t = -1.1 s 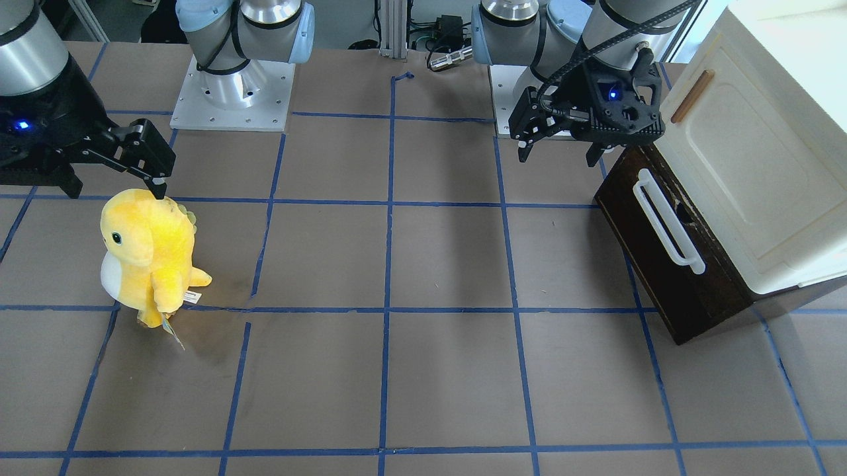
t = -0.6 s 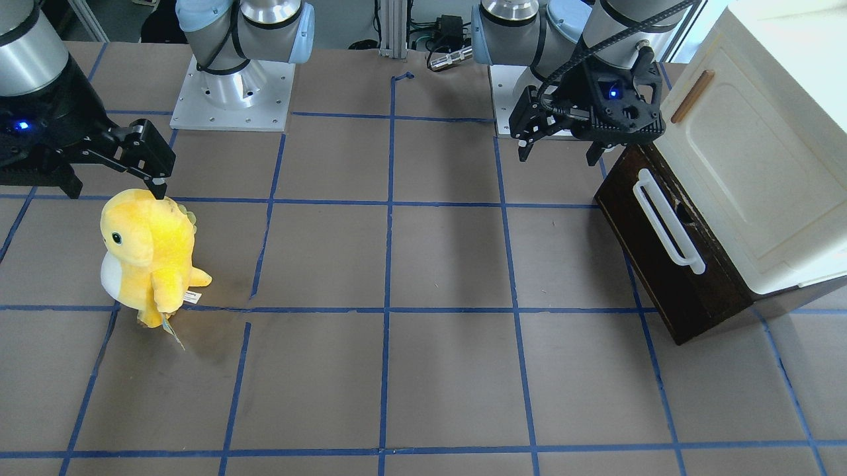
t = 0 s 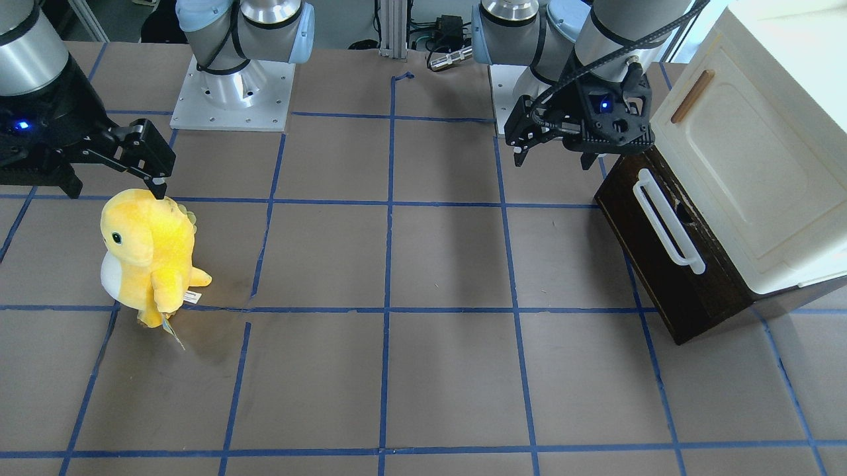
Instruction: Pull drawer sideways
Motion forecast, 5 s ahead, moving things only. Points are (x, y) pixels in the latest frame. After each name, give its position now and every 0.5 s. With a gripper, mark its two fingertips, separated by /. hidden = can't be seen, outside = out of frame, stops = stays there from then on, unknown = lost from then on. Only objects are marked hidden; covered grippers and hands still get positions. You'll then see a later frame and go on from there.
robot's left gripper: (580, 164)/(520, 162) (577, 173)/(520, 181) (593, 194)/(541, 209) (616, 206)/(570, 224) (633, 221)/(593, 234) (650, 225)/(612, 234) (669, 219)/(630, 230) (680, 208)/(641, 220) (683, 210)/(654, 218) (674, 215)/(658, 219) (671, 217)/(661, 219)

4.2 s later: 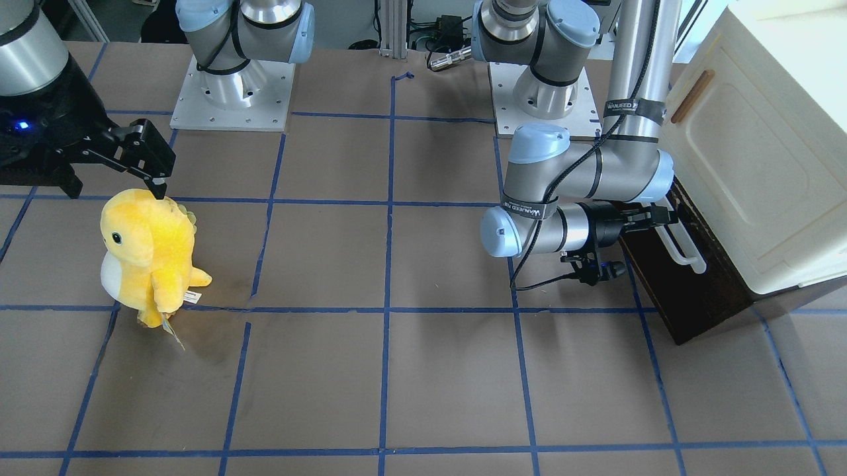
dark wooden drawer with white handle: (733, 223) (730, 224) (727, 224) (722, 225) (707, 229) (693, 232) (677, 235) (662, 238) (651, 240) (645, 242) (643, 242)
robot's left gripper: (678, 213)/(659, 218) (673, 215)/(658, 220) (670, 217)/(660, 220) (658, 221)/(648, 223) (647, 223)/(638, 226) (629, 228)/(620, 230) (607, 231)/(598, 234) (591, 233)/(583, 235) (586, 233)/(578, 235) (591, 231)/(568, 237) (578, 228)/(540, 238)

